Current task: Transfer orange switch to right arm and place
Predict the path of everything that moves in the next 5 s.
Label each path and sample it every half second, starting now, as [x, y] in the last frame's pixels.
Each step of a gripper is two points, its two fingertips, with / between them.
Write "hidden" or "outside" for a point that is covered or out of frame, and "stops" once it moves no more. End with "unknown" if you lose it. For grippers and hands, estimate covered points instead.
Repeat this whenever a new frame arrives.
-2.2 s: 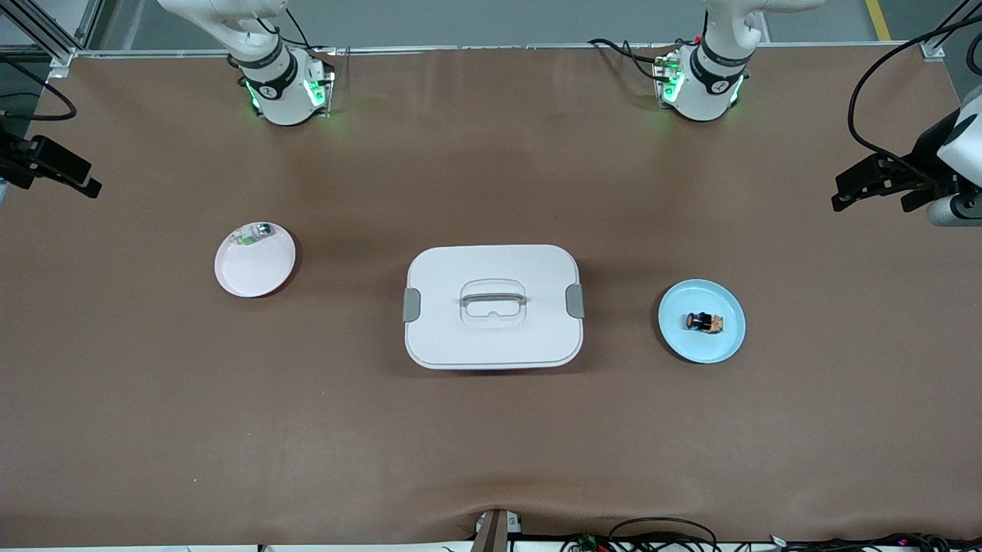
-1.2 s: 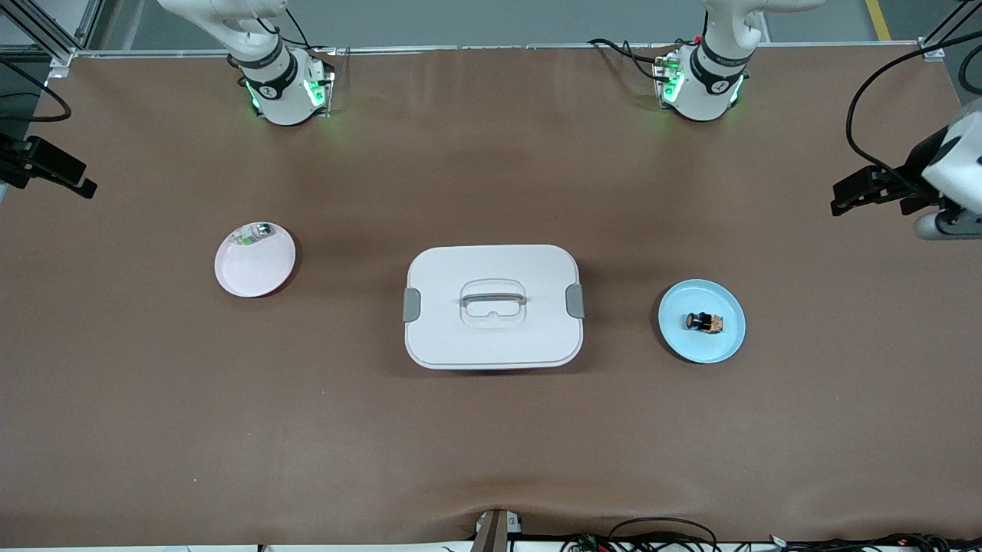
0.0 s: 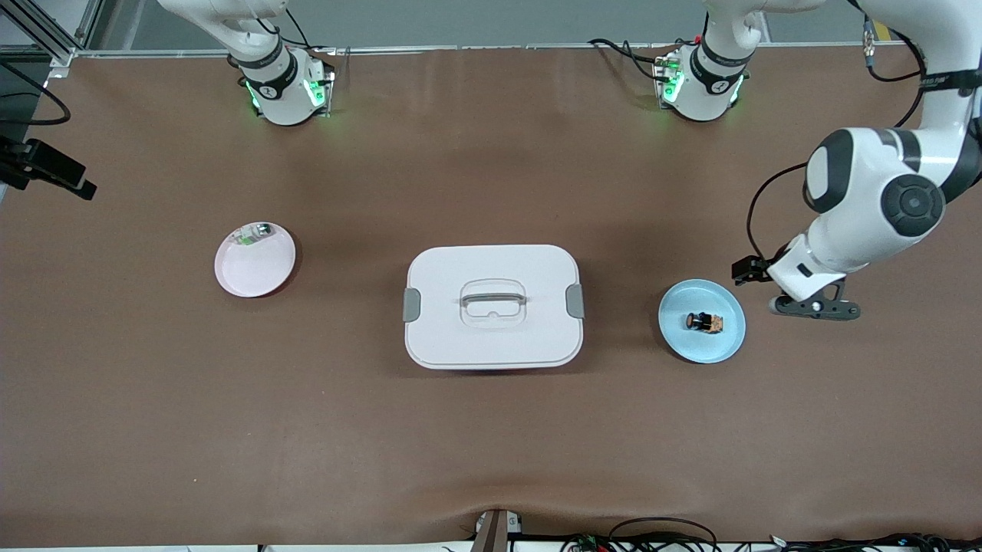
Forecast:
robot's left gripper: [740, 282]/[788, 286] [716, 295]/[760, 308] [702, 302]/[742, 314] [693, 314]/[732, 325] [688, 316]/[726, 327] [682, 315]/[720, 326] [681, 317]/[719, 328] [686, 321]/[714, 329] [686, 322]/[715, 329] [695, 317]/[725, 320] [696, 299]/[726, 287]

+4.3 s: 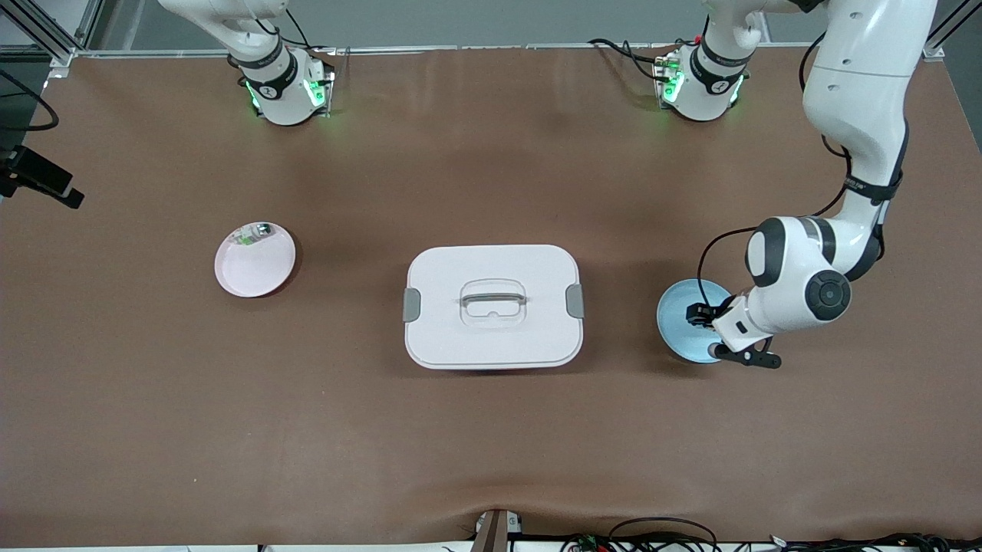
orange and black switch: hidden hidden hidden [670, 269] [615, 238] [543, 206] [475, 178] [436, 163] stops
robot's left gripper: [691, 320]/[721, 325] [696, 308]/[726, 301] [696, 295]/[724, 274] [661, 293]/[681, 265] [602, 268]/[618, 233] [534, 240]/[547, 202] [461, 210]/[476, 174] [416, 190]/[434, 157] stops
robot's right gripper: [16, 192]/[78, 202] [19, 191]/[80, 201] [45, 189]/[101, 196] [98, 184]/[144, 189] [178, 193]/[217, 197] [261, 188]/[299, 183] [320, 187]/[358, 177] [353, 181]/[391, 170] [400, 174]/[437, 165] [403, 178]/[439, 170] [413, 181]/[448, 174]

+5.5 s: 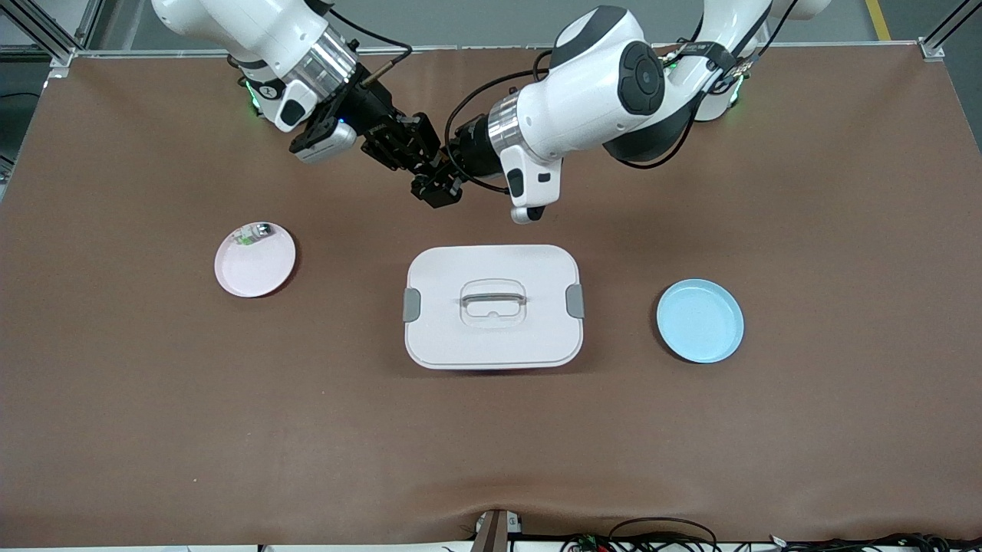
orange and black switch: [431, 163] [431, 166] [420, 180] [393, 208] [351, 229] [312, 234] [280, 235] [248, 236] [237, 239] [240, 242] [250, 246]
robot's left gripper: [416, 192]/[433, 160] [416, 198]/[437, 157] [424, 208]/[446, 163] [444, 226]/[472, 190] [505, 252]/[545, 227] [592, 270]/[635, 244] [667, 281]/[714, 263] [729, 273]/[781, 267] [791, 269]/[847, 266] [817, 270]/[875, 265] [825, 270]/[883, 266]
robot's right gripper: [433, 181]/[447, 177] [433, 181]/[447, 179] [431, 185]/[445, 183] [391, 206]/[409, 200] [355, 230]/[373, 220] [281, 241]/[296, 227] [235, 248]/[244, 231] [236, 248]/[241, 231] [226, 252]/[230, 237] [234, 253]/[238, 240] [245, 259]/[249, 246]

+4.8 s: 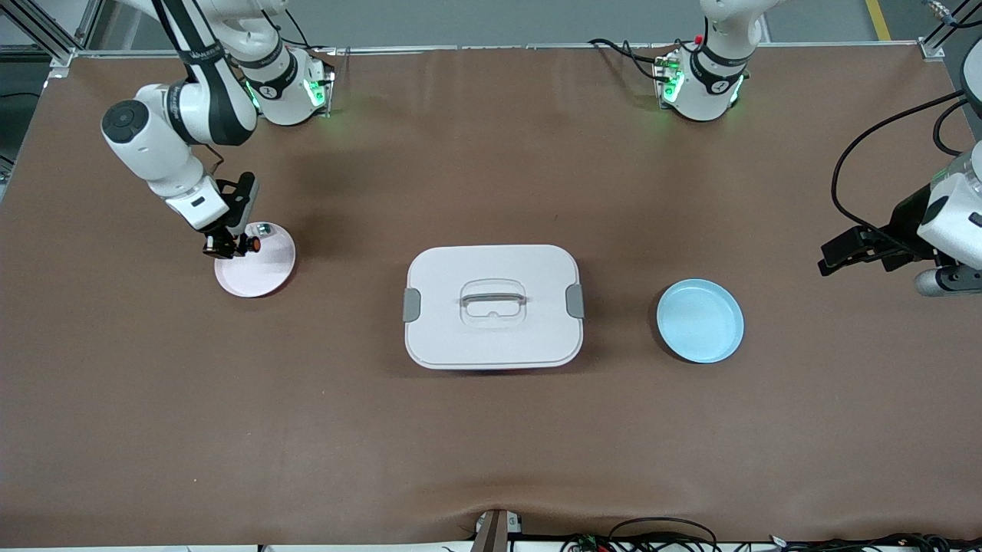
orange and black switch: [245, 244] [259, 250] stops
robot's left gripper: [824, 270]/[883, 266] [821, 271]/[880, 266] [812, 270]/[872, 265] [829, 250]/[891, 243] [832, 230]/[894, 223] [831, 230]/[893, 223] [840, 222]/[904, 215] [844, 207]/[910, 200] stops
robot's right gripper: [239, 256]/[244, 243] [255, 263]/[258, 250] [261, 263]/[264, 251] [260, 267]/[265, 251] [254, 274]/[265, 241] [237, 267]/[248, 230] [205, 264]/[224, 223] [160, 265]/[192, 224] [108, 254]/[159, 229] [46, 249]/[111, 235] [37, 233]/[102, 221]

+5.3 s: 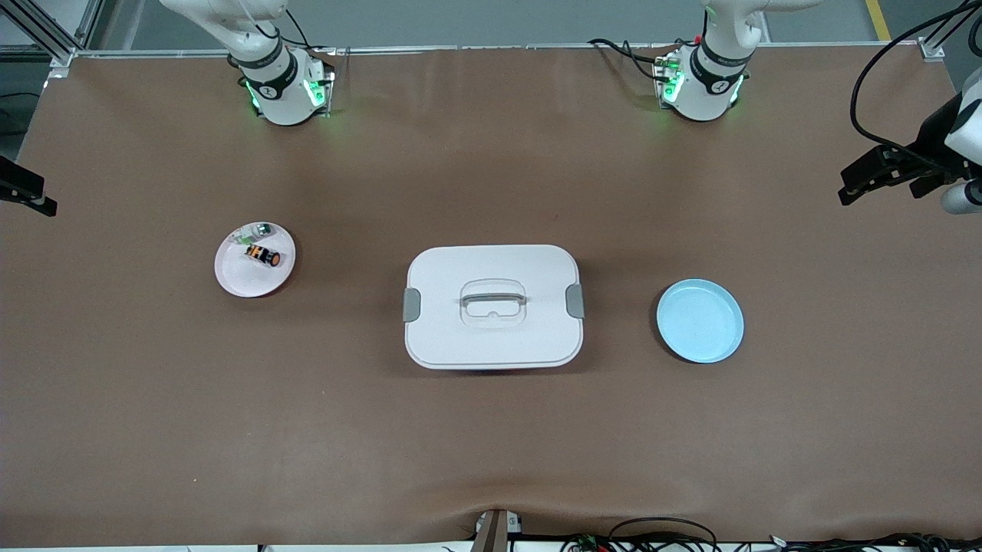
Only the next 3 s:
robot's right gripper: outside/[53, 211] [8, 206]/[73, 204] [5, 191]/[74, 189] outside/[67, 189] stops

